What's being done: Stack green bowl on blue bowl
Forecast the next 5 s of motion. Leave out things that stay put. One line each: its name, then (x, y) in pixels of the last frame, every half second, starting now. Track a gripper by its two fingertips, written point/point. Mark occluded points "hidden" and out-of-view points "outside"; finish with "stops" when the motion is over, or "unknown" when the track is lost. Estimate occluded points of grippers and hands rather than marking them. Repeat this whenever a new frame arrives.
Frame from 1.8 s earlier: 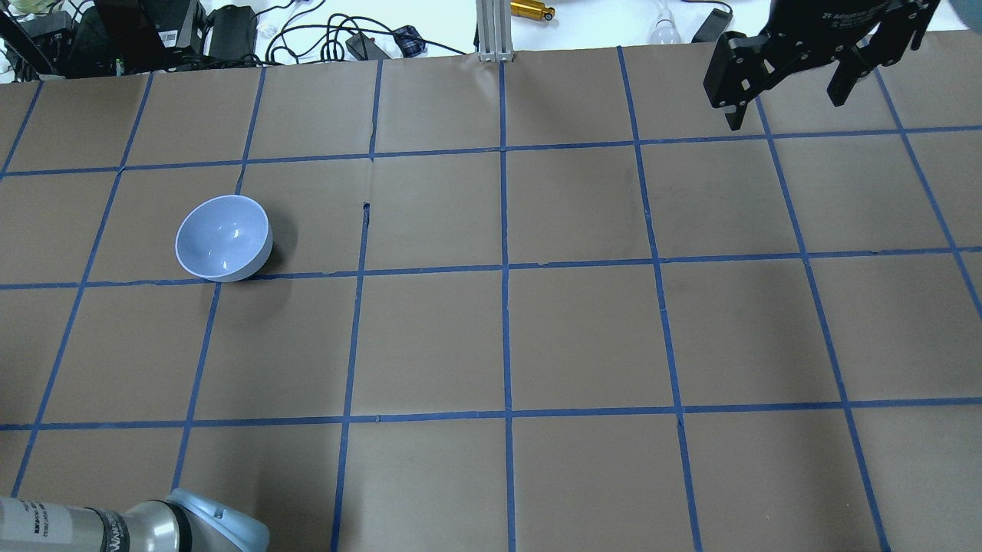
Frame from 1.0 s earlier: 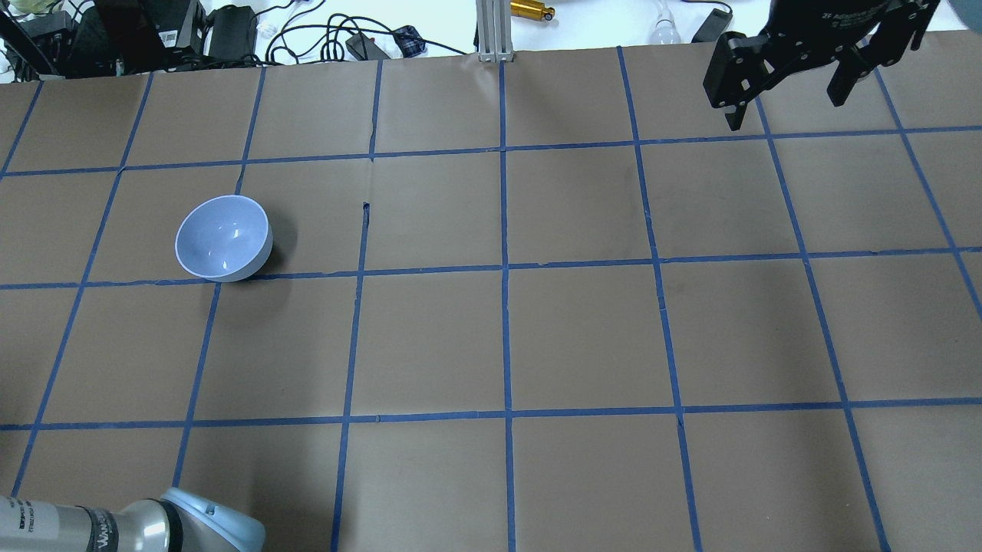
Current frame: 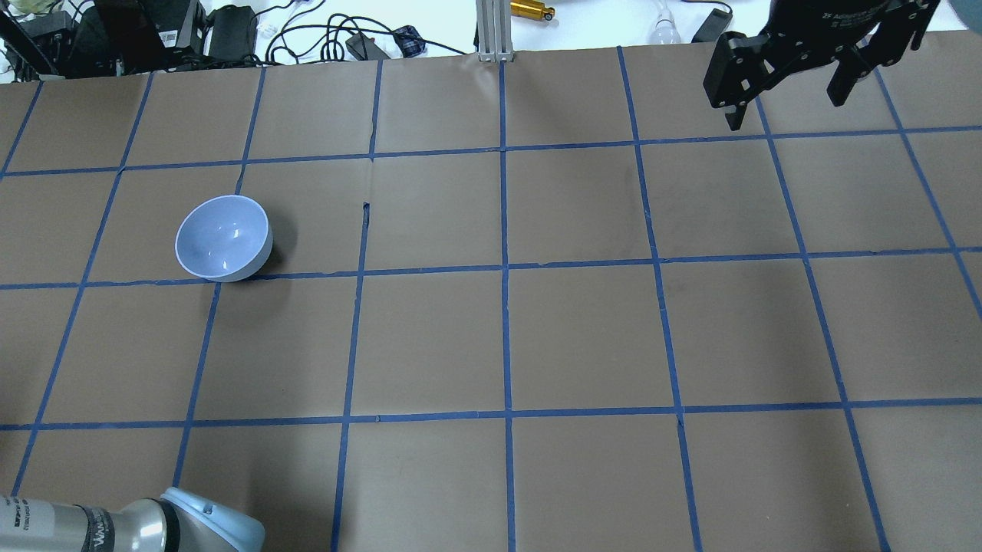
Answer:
green bowl: hidden hidden hidden hidden hidden hidden hidden (0, 235) (28, 208) (90, 192) (160, 194)
left gripper: outside outside outside outside outside outside outside outside (32, 236)/(44, 242) (86, 231)/(98, 238) (165, 226)/(177, 234)

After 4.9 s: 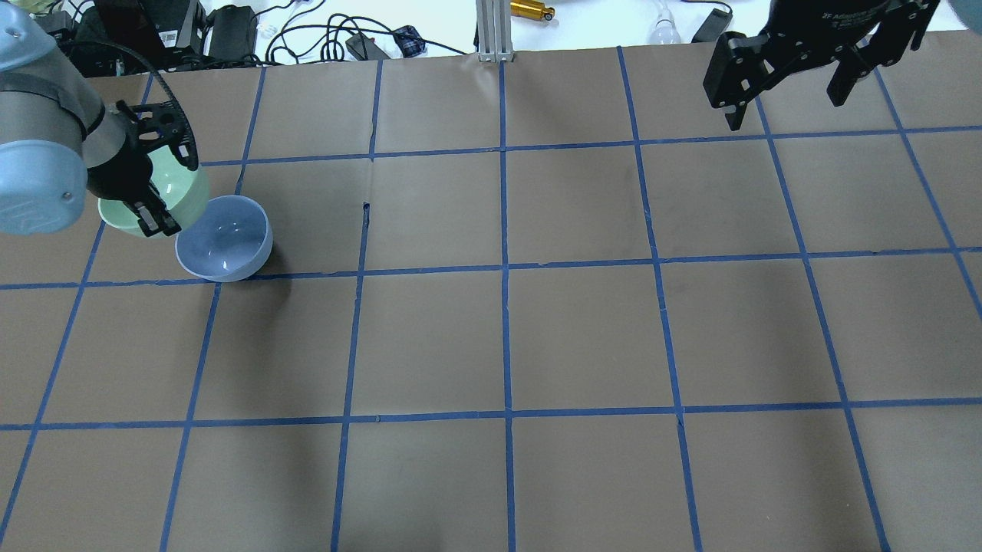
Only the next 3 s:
green bowl: (153, 190) (186, 212) (218, 233) stops
left gripper: (160, 224)/(172, 232) (186, 237)/(200, 247) (211, 249)/(227, 262) (208, 223)/(241, 252) (222, 200)/(279, 225) (223, 204)/(298, 216) (224, 209)/(307, 215)

